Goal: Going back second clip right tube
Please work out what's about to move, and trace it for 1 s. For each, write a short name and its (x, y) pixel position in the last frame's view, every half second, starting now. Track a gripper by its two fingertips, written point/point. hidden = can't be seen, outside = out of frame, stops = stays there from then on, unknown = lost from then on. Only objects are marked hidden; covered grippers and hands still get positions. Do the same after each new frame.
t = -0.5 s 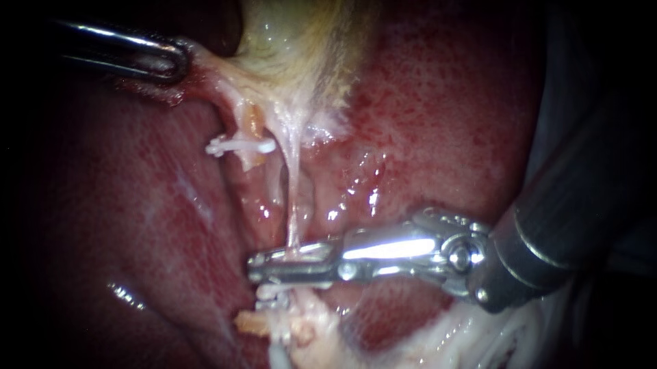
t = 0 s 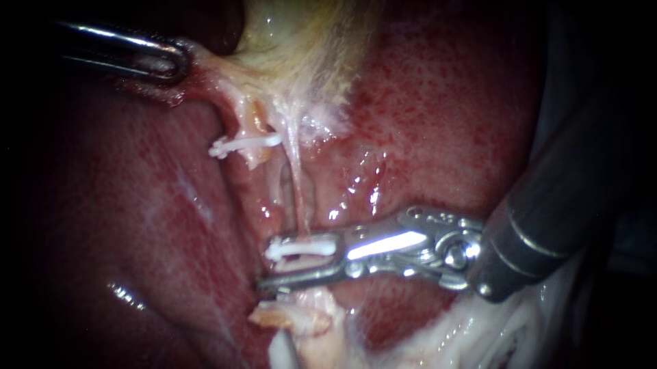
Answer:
right gripper: (270, 243)/(258, 285) (322, 214)/(311, 268) (400, 168)/(396, 233)

